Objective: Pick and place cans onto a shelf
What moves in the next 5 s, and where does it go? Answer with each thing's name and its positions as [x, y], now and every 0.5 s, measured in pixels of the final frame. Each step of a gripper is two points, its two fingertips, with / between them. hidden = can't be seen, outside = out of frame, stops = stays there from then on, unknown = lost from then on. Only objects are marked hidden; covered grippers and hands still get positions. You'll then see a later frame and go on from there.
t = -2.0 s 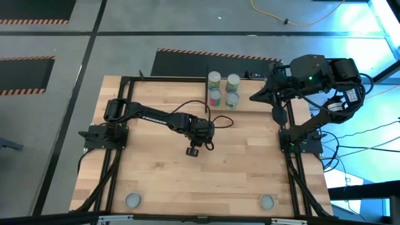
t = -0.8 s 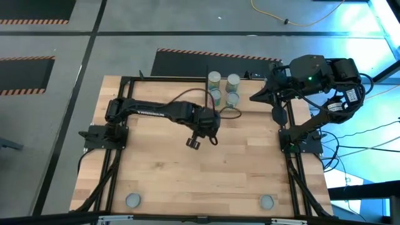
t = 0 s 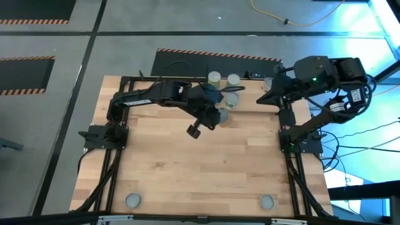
orange patterned can: [224, 118] [232, 123] [224, 134] [219, 141] [218, 145] [218, 144] [222, 125] [233, 103] [249, 81] [252, 95] [251, 120]
robot's left gripper: [218, 123]/[218, 123] [227, 127]/[227, 127] [217, 134]/[217, 134] [212, 143]/[212, 143] [210, 145]/[210, 145] [208, 146]/[208, 146] [212, 131]/[212, 131] [231, 97]/[231, 97] [245, 86]/[245, 86] [250, 97]/[250, 97] [250, 126]/[250, 126]
robot's right gripper: [257, 103]/[257, 102] [262, 102]/[262, 101] [257, 112]/[256, 109] [246, 126]/[244, 123] [234, 135]/[232, 132] [230, 136]/[228, 133] [232, 117]/[231, 114] [255, 94]/[255, 91] [263, 96]/[263, 92] [272, 87]/[272, 83] [272, 87]/[273, 83]

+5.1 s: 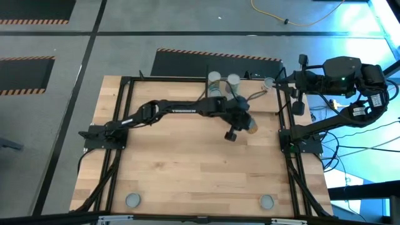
orange patterned can: [250, 126] hidden hidden hidden [240, 132] [240, 132] hidden hidden hidden [240, 132] [240, 132]
robot's left gripper: [248, 129]/[248, 129] [239, 132]/[239, 132] [238, 135]/[238, 136] [239, 135]/[239, 136] [240, 126]/[239, 128] [223, 106]/[222, 109] [190, 98]/[189, 101] [181, 96]/[181, 99] stops
robot's right gripper: [272, 87]/[273, 83] [272, 87]/[273, 83] [273, 88]/[273, 84] [273, 88]/[273, 84] [274, 92]/[274, 89] [269, 102]/[269, 101] [251, 119]/[251, 119] [243, 127]/[244, 125] [240, 125]/[242, 122] [241, 127]/[243, 124] [243, 127]/[245, 125]

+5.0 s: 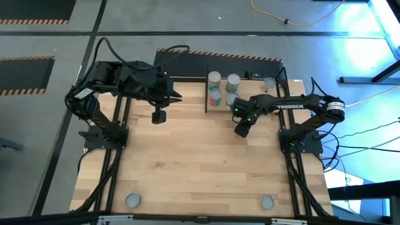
orange patterned can: [240, 132] [240, 132] hidden hidden hidden hidden hidden [250, 86] stops
robot's left gripper: [182, 97]/[182, 100] [182, 97]/[182, 100] [182, 97]/[182, 100] [182, 97]/[182, 100] [182, 97]/[182, 100] [182, 97]/[182, 100] [182, 97]/[182, 100] [181, 97]/[181, 100] [172, 113]/[172, 115] [170, 121]/[170, 123] [170, 120]/[170, 123]
robot's right gripper: [243, 127]/[245, 125] [243, 126]/[243, 126] [251, 115]/[251, 115] [254, 91]/[254, 91] [253, 80]/[253, 80] [254, 82]/[254, 82] [255, 82]/[257, 81] [257, 73]/[259, 71] [254, 86]/[255, 83] [268, 128]/[267, 125] [276, 151]/[275, 147]

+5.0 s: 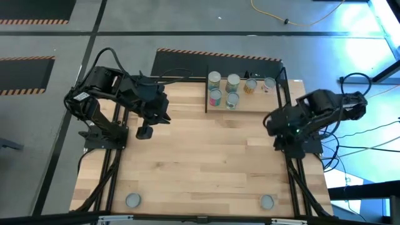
robot's left gripper: [170, 120]/[170, 123] [172, 130]/[172, 132] [173, 140]/[172, 142] stops
robot's right gripper: [276, 151]/[275, 147] [272, 172]/[270, 169] [268, 188]/[266, 184] [269, 198]/[267, 195] [266, 197]/[265, 193] [266, 196]/[265, 193] [261, 194]/[261, 194] [254, 185]/[254, 184] [246, 146]/[246, 146] [262, 118]/[262, 118] [270, 108]/[271, 108]

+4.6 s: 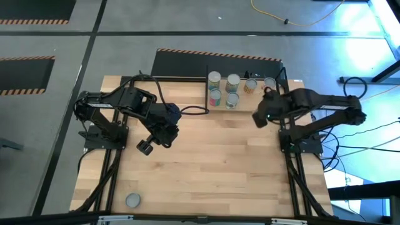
robot's left gripper: [171, 143]/[169, 144] [172, 141]/[170, 143] [173, 138]/[171, 140] [173, 137]/[172, 139] [174, 133]/[173, 135] [173, 133]/[172, 135] [173, 133]/[171, 135] [173, 133]/[171, 135] [173, 133]/[171, 135] [173, 133]/[172, 135] [169, 133]/[168, 135]
robot's right gripper: [265, 114]/[265, 114] [267, 106]/[267, 106] [266, 100]/[266, 100] [269, 102]/[269, 102] [269, 103]/[270, 103] [269, 103]/[271, 103] [268, 102]/[269, 102] [267, 102]/[270, 102] [261, 105]/[261, 105] [267, 96]/[267, 96] [251, 102]/[251, 102]

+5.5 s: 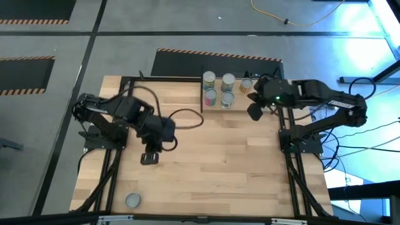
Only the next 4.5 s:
robot's left gripper: [162, 150]/[161, 152] [150, 166]/[150, 167] [136, 180]/[136, 182] [136, 190]/[136, 192] [137, 192]/[137, 194] [133, 194]/[133, 196] [135, 193]/[134, 195] [135, 192]/[135, 194] [136, 193]/[136, 193] [149, 177]/[149, 177]
robot's right gripper: [248, 96]/[248, 96] [250, 100]/[250, 99] [250, 103]/[250, 103] [250, 103]/[250, 103] [250, 103]/[250, 103] [249, 104]/[250, 104] stops

